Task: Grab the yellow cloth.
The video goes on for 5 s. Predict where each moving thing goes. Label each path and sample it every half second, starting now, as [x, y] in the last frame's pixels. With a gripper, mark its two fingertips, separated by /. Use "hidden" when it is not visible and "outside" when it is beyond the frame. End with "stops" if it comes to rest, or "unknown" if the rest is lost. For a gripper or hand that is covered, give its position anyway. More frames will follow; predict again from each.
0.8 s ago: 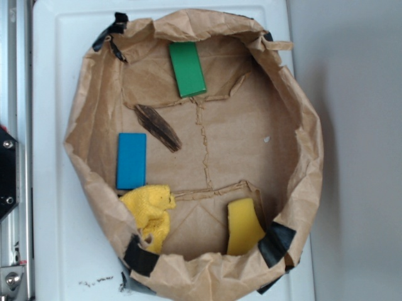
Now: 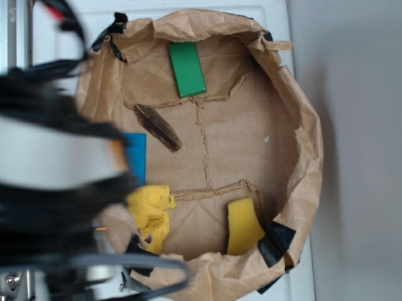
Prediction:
yellow cloth: [150, 213] [150, 213] [150, 213] [150, 213] [150, 213] [150, 213] [150, 215] [146, 215] [144, 212] [146, 212] [152, 196]
robot's right gripper: [81, 151]/[95, 253] [127, 133]/[152, 222] [133, 131]/[166, 212] [167, 140]/[206, 196] [164, 154]/[190, 207] [113, 157]/[128, 216] [114, 162]/[126, 221] [137, 178]/[156, 241] [133, 178]/[150, 237] [120, 190]/[129, 231] [130, 197]/[135, 218]

